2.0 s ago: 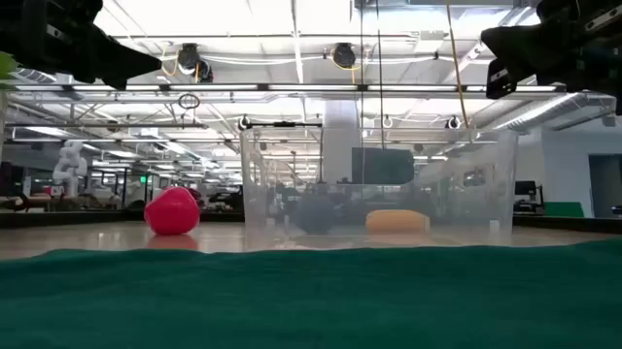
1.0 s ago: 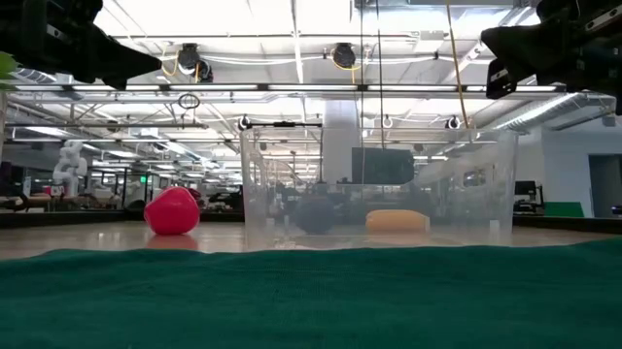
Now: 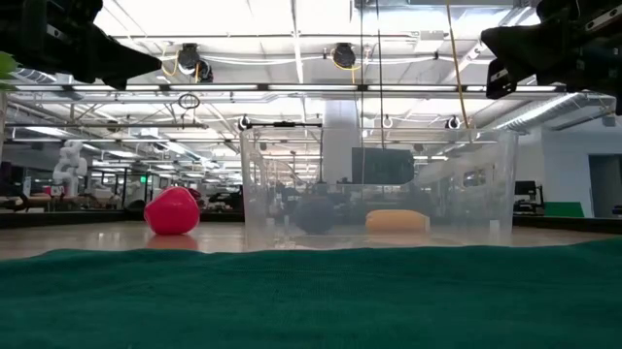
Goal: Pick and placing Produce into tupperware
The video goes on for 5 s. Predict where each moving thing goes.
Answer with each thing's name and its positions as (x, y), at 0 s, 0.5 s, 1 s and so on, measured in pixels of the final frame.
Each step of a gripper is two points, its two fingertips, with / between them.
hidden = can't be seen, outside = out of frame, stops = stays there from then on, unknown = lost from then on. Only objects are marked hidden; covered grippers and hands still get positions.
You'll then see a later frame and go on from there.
robot's left gripper: (162, 65)/(160, 64) (162, 65)/(160, 64) (162, 64)/(161, 63) (163, 37)/(161, 35) (163, 39)/(161, 38) (163, 37)/(162, 35) (171, 16)/(170, 14) (192, 8)/(191, 6) outside outside (207, 15)/(206, 13)
robot's right gripper: (485, 71)/(485, 71) (485, 71)/(485, 71) (485, 71)/(485, 71) (486, 59)/(486, 59) stops

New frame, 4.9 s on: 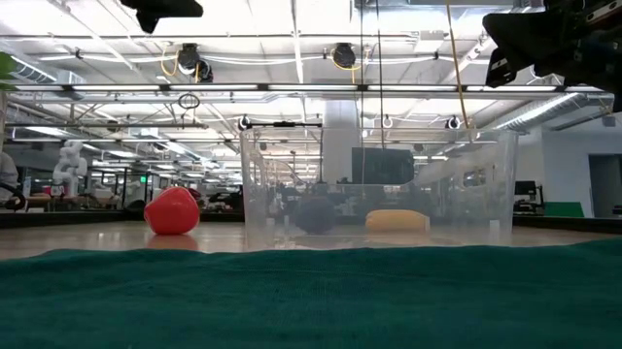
robot's left gripper: (204, 14)/(204, 12) (214, 29)/(214, 27) (207, 53)/(206, 52) (192, 56)/(191, 54) (198, 67)/(198, 65) (198, 98)/(198, 97) (201, 103)/(203, 93) (185, 123)/(189, 112) (177, 153)/(184, 145) (168, 171)/(176, 164) (178, 170)/(184, 161)

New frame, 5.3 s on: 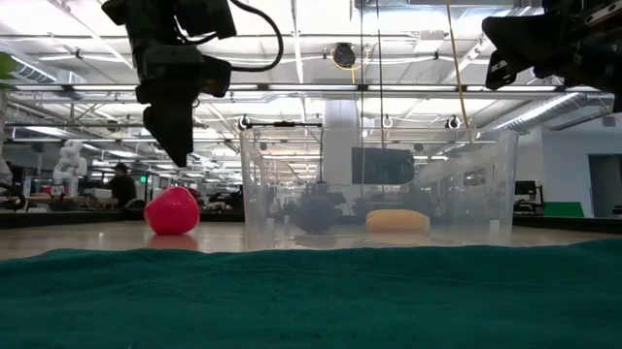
red toy pomegranate: (172, 211) (172, 211) (172, 211) (172, 211) (172, 211) (172, 211) (171, 211) (168, 210) (189, 175) (211, 140) (221, 86)
robot's left gripper: (187, 169)/(193, 157) (188, 183)/(192, 175) (188, 183)/(191, 177) (183, 193)/(189, 190) (179, 208)/(183, 207) (177, 214)/(179, 216) (182, 222)/(184, 223) (181, 220)/(181, 221) (207, 183)/(207, 179) (222, 161)/(218, 155) (242, 90)/(239, 76)

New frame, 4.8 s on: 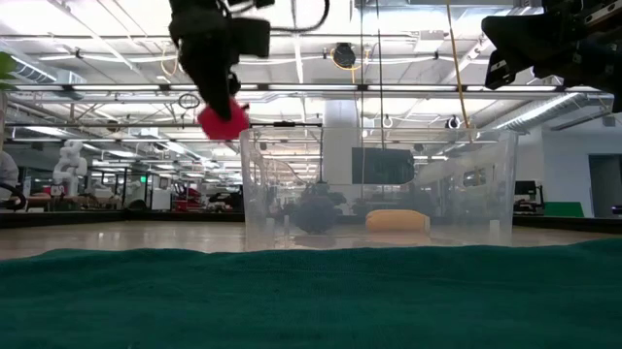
red toy pomegranate: (224, 118) (217, 37) (206, 4) (199, 4) (189, 9) (181, 18) (190, 45) (187, 47) (180, 39) (175, 39) (173, 38)
robot's left gripper: (236, 131)/(231, 121) (231, 44)/(227, 24) (218, 10)/outside (213, 15)/outside (203, 36)/(193, 14) (196, 30)/(183, 6) (209, 56)/(196, 29) (207, 53)/(191, 29) (201, 47)/(181, 22) (198, 48)/(174, 22) (197, 47)/(172, 20)

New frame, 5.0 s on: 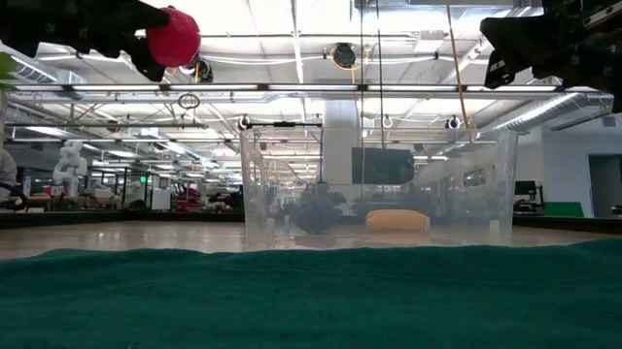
red toy pomegranate: (173, 38) (175, 33) (175, 25) (190, 17) (217, 9) (246, 1) (263, 0) (270, 2) (276, 3) (278, 0) (292, 0)
robot's left gripper: (197, 47)/(172, 20) (198, 42)/(174, 15) (198, 34)/(173, 4) (210, 23)/outside (238, 21)/outside (274, 7)/outside (284, 3)/outside (299, 9)/outside (299, 11)/outside (299, 12)/outside (310, 5)/outside

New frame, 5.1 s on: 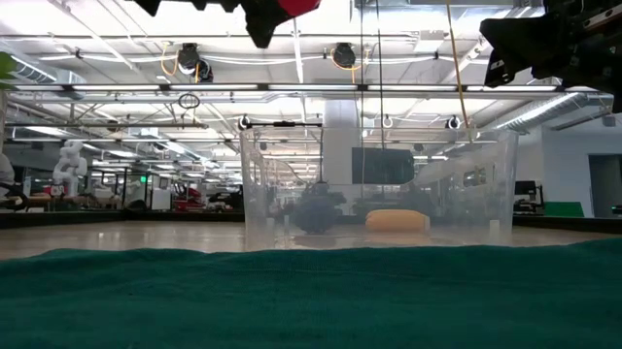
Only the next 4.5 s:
red toy pomegranate: (295, 0) (328, 3) (314, 17) (313, 9) (344, 11) (342, 61) (338, 80) (332, 131) (335, 140) (334, 141)
robot's left gripper: (318, 2)/outside (347, 17)/outside (331, 38)/outside (327, 38)/outside (351, 27)/outside (349, 85)/(352, 54) (349, 104)/(349, 76) (344, 148)/(343, 134) (346, 155)/(347, 143) (341, 157)/(346, 147)

